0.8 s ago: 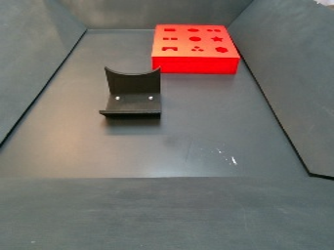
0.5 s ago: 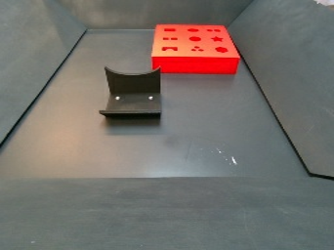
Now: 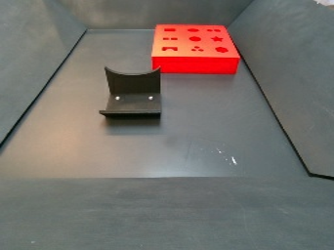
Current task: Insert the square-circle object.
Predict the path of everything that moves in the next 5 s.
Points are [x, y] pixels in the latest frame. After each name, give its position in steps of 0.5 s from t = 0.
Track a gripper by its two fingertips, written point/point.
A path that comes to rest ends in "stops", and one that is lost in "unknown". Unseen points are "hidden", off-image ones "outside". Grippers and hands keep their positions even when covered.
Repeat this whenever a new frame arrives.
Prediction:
blue two-pronged square-circle peg: hidden [186, 1] [188, 9] [189, 12] [191, 7] [197, 3] [217, 1] [226, 2] [221, 6] [219, 10] [218, 11]
robot gripper: outside outside outside [190, 8]/[189, 6] [190, 3]/[191, 2] outside outside outside [218, 5]/[219, 3] [218, 7]/[220, 5] [218, 8]/[219, 6]

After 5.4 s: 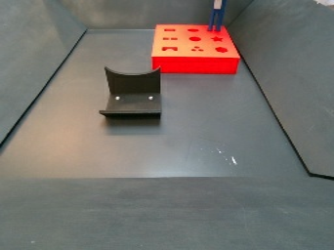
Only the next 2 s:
blue two-pronged square-circle peg: [217, 13] [212, 19] [208, 26] [202, 29] [201, 30]
red shape-hole board: [195, 49] [191, 49] [188, 49] [181, 49] [180, 50]
robot gripper: [217, 9]/[218, 7] [212, 16]/[214, 14] [206, 23]/[209, 21] [200, 27]/[203, 24] [199, 28]/[202, 25]

